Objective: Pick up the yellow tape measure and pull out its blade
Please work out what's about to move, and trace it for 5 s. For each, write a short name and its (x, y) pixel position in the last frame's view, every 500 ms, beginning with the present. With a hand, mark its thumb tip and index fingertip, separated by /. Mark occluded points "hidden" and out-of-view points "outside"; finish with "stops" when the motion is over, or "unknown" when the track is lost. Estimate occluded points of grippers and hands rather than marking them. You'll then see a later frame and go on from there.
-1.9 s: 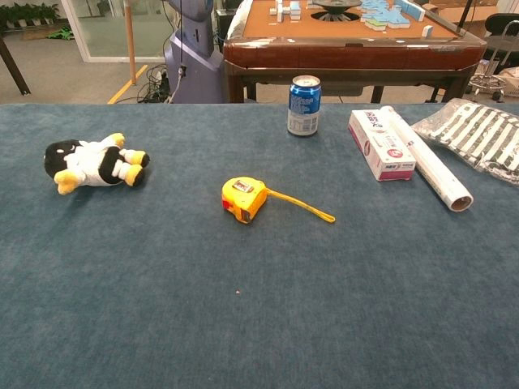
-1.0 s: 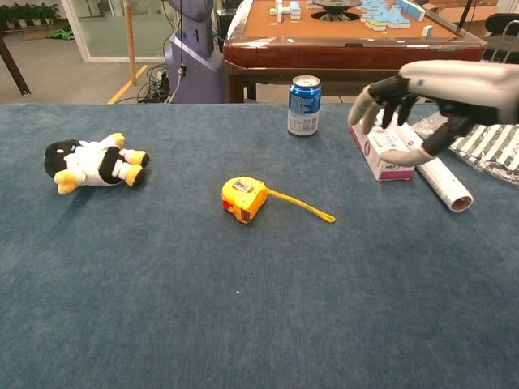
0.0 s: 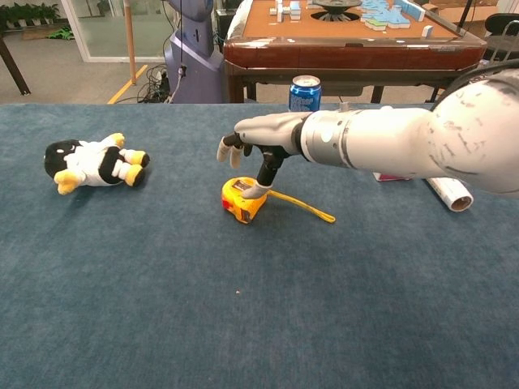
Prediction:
yellow tape measure: (245, 199) (247, 202) (272, 220) (282, 228) (282, 228) (282, 228) (282, 228) (282, 228) (275, 221) (253, 190) (221, 163)
right robot hand: (242, 195)/(220, 160) (238, 214)/(217, 181) (301, 231)/(269, 191) (342, 232)/(306, 185) (320, 242)/(287, 190) (306, 246)/(276, 196) (295, 246)/(269, 200) (289, 243)/(267, 203) (282, 236)/(262, 200) (260, 207)/(242, 168) (227, 182)/(216, 140)

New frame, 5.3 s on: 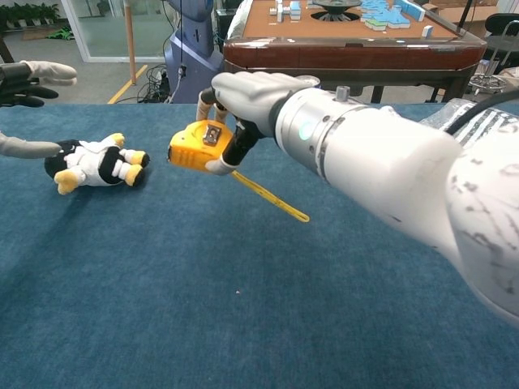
yellow tape measure: (201, 147) (175, 143) (162, 140) (155, 140) (150, 141) (154, 142) (156, 139) (158, 137) (165, 135) (171, 130) (173, 128)
left robot hand: (60, 149)/(75, 74) (94, 148)/(108, 74) (118, 145)/(124, 71) (125, 144)/(129, 73) (129, 146)/(131, 77) (118, 146)/(118, 79) (101, 143)/(101, 78) (86, 142)/(89, 86) (72, 141)/(76, 92) (65, 134)/(77, 111) (62, 129)/(77, 122)
right robot hand: (207, 166)/(200, 123) (180, 163)/(177, 118) (166, 160)/(166, 116) (159, 160)/(160, 115) (153, 161)/(155, 117) (157, 161)/(159, 117) (159, 158)/(161, 113) (163, 154)/(163, 111) (168, 151)/(168, 108) (174, 145)/(174, 105) (176, 143)/(177, 103)

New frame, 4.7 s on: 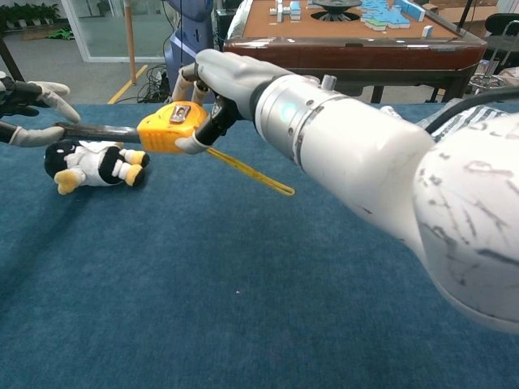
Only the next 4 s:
yellow tape measure: (173, 128) (173, 128) (176, 130) (181, 132) (189, 130) (205, 135) (258, 135) (328, 142) (381, 158)
left robot hand: (63, 130)/(79, 120) (61, 127)/(75, 123) (54, 126)/(67, 124) (52, 126)/(64, 126) (45, 122)/(58, 122) (34, 126)/(47, 126) (35, 131)/(48, 130) (24, 135)/(39, 135) (13, 142)/(29, 141)
right robot hand: (176, 143)/(177, 103) (176, 143)/(177, 104) (178, 146)/(179, 105) (183, 147)/(184, 107) (192, 143)/(191, 105) (210, 148)/(205, 110) (265, 147)/(253, 109) (338, 153)/(320, 114) (394, 168)/(376, 131)

